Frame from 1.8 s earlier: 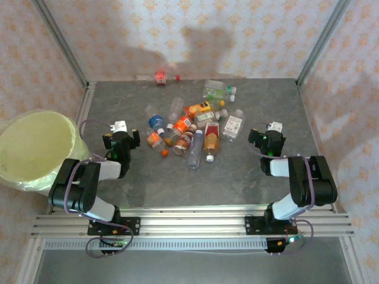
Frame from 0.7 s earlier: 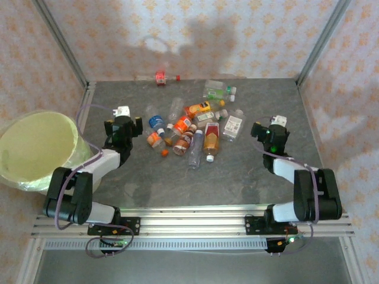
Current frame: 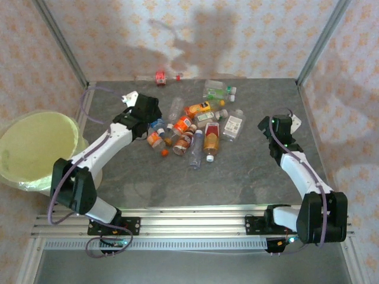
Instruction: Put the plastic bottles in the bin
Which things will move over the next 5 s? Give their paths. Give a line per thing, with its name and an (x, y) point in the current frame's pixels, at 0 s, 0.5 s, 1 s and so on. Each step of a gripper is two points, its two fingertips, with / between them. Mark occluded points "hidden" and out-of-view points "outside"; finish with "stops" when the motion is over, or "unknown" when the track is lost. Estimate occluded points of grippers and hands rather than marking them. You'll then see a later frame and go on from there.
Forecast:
small clear bottle with orange label and cap: (156, 141) (156, 141) (156, 141) (155, 141) (144, 124) (107, 104) (54, 111) (41, 135) (50, 140) hidden hidden
robot's left gripper: (131, 118)/(151, 109) (148, 138)/(167, 128) (145, 143)/(161, 136) (150, 145)/(162, 139) (145, 137)/(155, 133) (114, 101)/(126, 95) (38, 111)/(52, 103) (26, 145)/(36, 134) (56, 144)/(65, 133) (67, 144)/(75, 131) (63, 144)/(73, 128)
robot's right gripper: (268, 122)/(284, 136) (260, 127)/(277, 140) (261, 127)/(278, 140) (261, 127)/(277, 140) (257, 112)/(273, 123) (255, 103)/(271, 111) (252, 99)/(268, 107) (251, 97)/(267, 104) (251, 97)/(267, 104) (249, 98)/(266, 106) (250, 99)/(265, 107)

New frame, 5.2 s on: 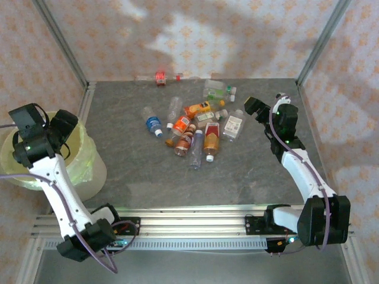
bottle with gold and red label: (211, 141) (211, 141) (212, 140) (214, 139) (215, 138) (212, 128) (209, 116) (204, 109) (197, 109) (182, 109) (144, 101)
robot's left gripper: (58, 138)/(70, 119) (102, 104)/(116, 90) (156, 112)/(175, 102) (158, 112)/(176, 101) (160, 114)/(179, 104) (160, 114)/(179, 104) (177, 106)/(194, 99) (192, 103)/(206, 97) (194, 103)/(203, 98) (175, 104)/(186, 99) (135, 96)/(149, 90)
robot's right gripper: (250, 99)/(265, 108) (241, 113)/(255, 124) (207, 142)/(224, 146) (206, 146)/(222, 147) (209, 146)/(223, 146) (212, 135)/(224, 134) (208, 126)/(220, 123) (196, 122)/(205, 119) (192, 122)/(203, 117) (194, 118)/(212, 112) (215, 106)/(238, 106)

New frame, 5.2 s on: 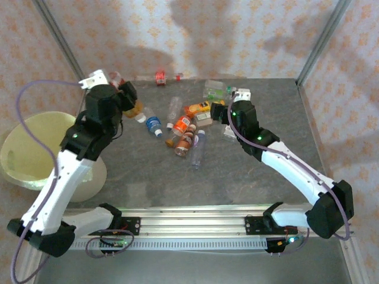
bottle with gold and red label: (127, 97) (64, 106) (21, 141) (23, 156) hidden hidden hidden hidden (64, 167) stops
robot's left gripper: (112, 91)/(127, 84) (38, 99)/(57, 88) outside/(14, 128) (12, 160)/(26, 149) (17, 166)/(33, 152) (15, 165)/(35, 144) (66, 132)/(78, 111) (147, 107)/(163, 98) (157, 109)/(176, 100) (157, 110)/(176, 101) (161, 106)/(180, 97)
robot's right gripper: (217, 103)/(240, 105) (216, 105)/(239, 106) (213, 101)/(236, 102) (210, 100)/(233, 101) (211, 102)/(234, 102) (213, 102)/(236, 102) (231, 111)/(252, 117) (230, 124)/(248, 131) (221, 130)/(240, 135) (222, 127)/(240, 134) (222, 126)/(238, 131)

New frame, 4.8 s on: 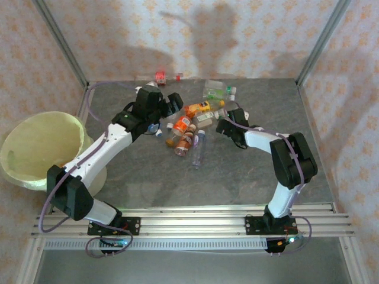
square clear bottle with white label: (233, 124) (234, 123) (226, 117) (219, 111) (211, 105) (209, 104) (172, 97) (111, 92) (60, 120) (53, 141) (56, 148)
robot's left gripper: (159, 109)/(178, 100) (165, 106)/(183, 96) (184, 110)/(203, 103) (199, 110)/(216, 103) (204, 109)/(219, 103) (208, 107)/(216, 103) (180, 100)/(189, 95) (116, 90)/(127, 83) (38, 117)/(50, 106) (36, 146)/(43, 133) (50, 156)/(56, 142)
robot's right gripper: (222, 127)/(239, 133) (224, 129)/(238, 133) (228, 120)/(242, 125) (218, 115)/(231, 117) (207, 119)/(217, 118) (205, 119)/(215, 117) (204, 117)/(220, 111) (216, 109)/(236, 110) (218, 105)/(240, 104) stops

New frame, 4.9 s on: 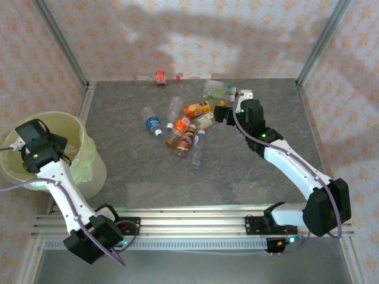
square clear bottle with white label: (56, 148) hidden hidden hidden (65, 157) (69, 157) (70, 157) (71, 157) (71, 157) (71, 157) hidden
clear bottle with blue label: (152, 121) (152, 121) (152, 121) (152, 121) (152, 121) (152, 121) (152, 121) (151, 119) (151, 113) (149, 105) (138, 89)
robot's left gripper: (50, 155)/(55, 142) (53, 158)/(60, 137) (50, 142)/(59, 120) (86, 109)/(104, 91) (131, 97)/(154, 88) (142, 108)/(162, 102) (141, 116)/(158, 110) (145, 122)/(158, 116) (147, 120)/(158, 116) (143, 104)/(153, 100) (129, 86)/(141, 79)
robot's right gripper: (219, 107)/(240, 107) (219, 106)/(240, 107) (220, 105)/(242, 107) (223, 107)/(244, 111) (233, 109)/(254, 115) (237, 112)/(259, 118) (238, 112)/(260, 118) (238, 113)/(260, 119) (238, 113)/(259, 119) (222, 114)/(243, 115) (218, 114)/(237, 113)

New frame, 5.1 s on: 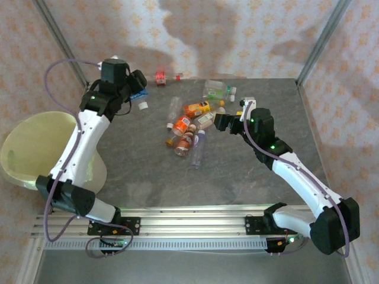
clear bottle with blue label: (136, 85) (72, 87) (47, 122) hidden hidden hidden hidden hidden hidden hidden hidden
slim clear bottle with purple label: (198, 150) (198, 150) (198, 150) (198, 150) (198, 150) (198, 150) (198, 150) (198, 150) (200, 149) (202, 148) (203, 134)
robot's left gripper: (128, 84)/(139, 78) (70, 82)/(82, 71) (30, 123)/(38, 110) (26, 153)/(31, 138) (28, 164)/(36, 141) (37, 156)/(49, 130) (66, 116)/(77, 95) (110, 99)/(123, 85) (132, 101)/(147, 88) (135, 103)/(150, 90) (150, 104)/(166, 93)
robot's right gripper: (218, 114)/(237, 113) (216, 114)/(236, 113) (214, 114)/(232, 113) (210, 113)/(228, 111) (208, 109)/(225, 109) (208, 110)/(224, 110) (208, 111)/(223, 116) (199, 146)/(217, 148) (191, 163)/(209, 160) (198, 159)/(211, 157) (205, 156)/(215, 155)

